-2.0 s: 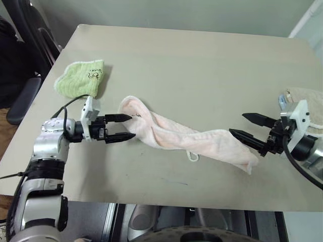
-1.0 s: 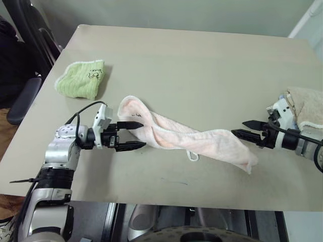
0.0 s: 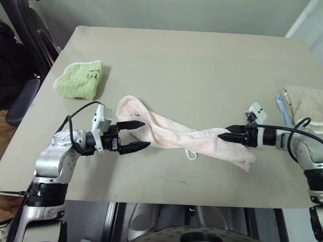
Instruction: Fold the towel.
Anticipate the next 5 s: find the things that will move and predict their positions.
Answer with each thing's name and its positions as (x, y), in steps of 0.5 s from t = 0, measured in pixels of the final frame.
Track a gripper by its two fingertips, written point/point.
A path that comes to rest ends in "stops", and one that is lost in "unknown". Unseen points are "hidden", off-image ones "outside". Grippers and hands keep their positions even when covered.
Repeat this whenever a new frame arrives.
pink towel: (185, 137) (188, 135) (196, 131) (200, 126) (203, 125) (204, 124) (204, 125) (208, 89) (208, 49) (191, 46) (196, 72)
left gripper: (145, 124)/(151, 143) (143, 120)/(150, 139) (133, 106)/(141, 123) (119, 87)/(131, 103) (129, 89)/(138, 105) (129, 94)/(137, 107) (132, 101)/(134, 103) (123, 66)/(124, 68) (114, 24)/(115, 26) (107, 5)/(108, 6) (113, 41)/(114, 43)
right gripper: (225, 128)/(218, 136) (228, 124)/(224, 126) (240, 102)/(235, 106) (248, 88)/(242, 93) (253, 85)/(246, 90) (256, 84)/(248, 89) (256, 88)/(249, 93) (284, 54)/(278, 58) (304, 20)/(300, 22) (284, 23)/(280, 24) (275, 50)/(269, 52)

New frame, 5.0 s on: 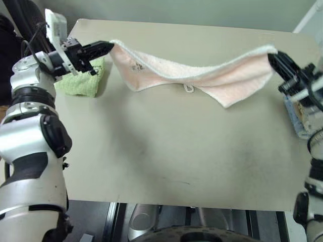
pink towel: (196, 74) (181, 110) (164, 130) (166, 130) (175, 90) (172, 59) (162, 84) (159, 111) (159, 134) (164, 136) (167, 134)
left gripper: (114, 44)/(114, 45) (96, 82)/(97, 83) (81, 126)/(81, 127) (79, 111)/(79, 113) (81, 53)/(82, 54) (81, 28)/(82, 30) (77, 58)/(77, 60) (74, 95)/(74, 97) (68, 133)/(68, 134) (81, 128)/(81, 129) (91, 121)/(91, 123)
right gripper: (274, 51)/(268, 54) (264, 115)/(258, 117) (248, 143)/(244, 147) (253, 154)/(249, 158) (275, 89)/(271, 93) (269, 48)/(265, 53) (250, 94)/(246, 98) (243, 127)/(240, 132) (242, 152)/(240, 157) (244, 150)/(242, 154) (246, 144)/(242, 148)

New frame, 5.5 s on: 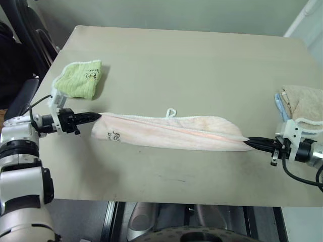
pink towel: (171, 132) (171, 130) (170, 129) stops
left gripper: (101, 115)/(101, 116) (101, 115)/(101, 117) (100, 117)/(100, 119) (100, 117)/(101, 119) (98, 104)/(99, 106) (96, 109)/(102, 116) (84, 85)/(95, 93) (152, 113)/(156, 128) (171, 123)/(175, 141) (174, 121)/(179, 142) (170, 122)/(175, 143)
right gripper: (247, 138)/(243, 142) (246, 123)/(242, 126) (240, 114)/(236, 118) (237, 114)/(231, 123) (244, 103)/(235, 118) (244, 108)/(234, 120) (245, 120)/(240, 122) (234, 138)/(235, 130) (237, 150)/(235, 140) (237, 144)/(236, 131) (239, 143)/(237, 130)

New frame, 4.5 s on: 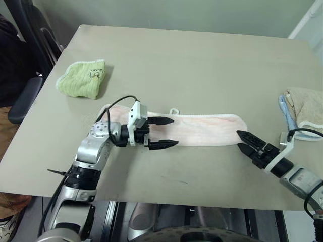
pink towel: (169, 128) (169, 127) (170, 127) (170, 127) (188, 131) (198, 132) (182, 132) (176, 132) (172, 132) stops
left gripper: (174, 121)/(179, 142) (170, 122)/(175, 143) (168, 121)/(173, 142) (165, 122)/(170, 142) (165, 121)/(169, 141) (167, 118)/(171, 139) (169, 119)/(173, 140) (169, 120)/(173, 140) (168, 120)/(173, 141) (169, 119)/(174, 139) (170, 117)/(175, 138)
right gripper: (237, 144)/(236, 131) (239, 143)/(237, 130) (239, 140)/(238, 126) (239, 137)/(237, 132) (258, 144)/(256, 140) (261, 138)/(259, 134) (226, 139)/(224, 136) (204, 144)/(203, 142) (189, 139)/(187, 138) (186, 138)/(179, 141) (186, 135)/(174, 144)

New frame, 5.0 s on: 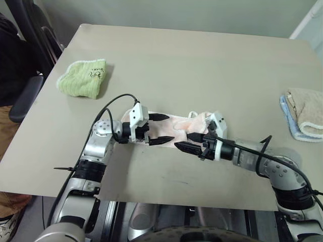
left gripper: (170, 117)/(175, 138) (169, 117)/(175, 137) (169, 117)/(174, 136) (168, 115)/(173, 135) (164, 111)/(171, 130) (159, 107)/(166, 125) (154, 102)/(161, 120) (168, 103)/(175, 122) (185, 105)/(191, 124) (193, 122)/(193, 124) (187, 142)/(187, 143)
right gripper: (186, 135)/(174, 144) (210, 122)/(198, 130) (200, 122)/(194, 127) (187, 119)/(184, 122) (180, 116)/(178, 118) (176, 118)/(174, 119) (171, 120)/(170, 121) (188, 110)/(180, 115) (208, 113)/(194, 123) (207, 112)/(199, 117) (201, 118)/(195, 121)

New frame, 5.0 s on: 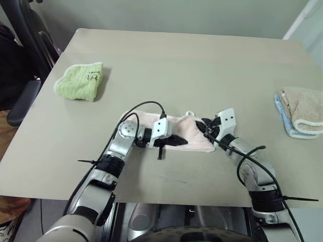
pink towel: (166, 132) (166, 132) (166, 132) (165, 132) (165, 131) (163, 131) (166, 131) (166, 131) (168, 130) (179, 130) (189, 132)
left gripper: (187, 142)/(187, 143) (167, 121)/(170, 130) (145, 98)/(151, 115) (106, 123)/(114, 128) (116, 143)/(121, 136) (114, 139)/(119, 127) (121, 137)/(128, 122) (125, 128)/(127, 125) (129, 118)/(130, 116) (160, 119)/(161, 117) (193, 131)/(193, 129)
right gripper: (201, 118)/(195, 121) (201, 112)/(196, 114) (201, 105)/(198, 106) (187, 114)/(184, 115) (182, 112)/(180, 112) (186, 113)/(184, 113) (187, 113)/(185, 113) (188, 115)/(186, 115) (188, 115)/(186, 115) (207, 113)/(206, 112) (231, 111)/(230, 110)

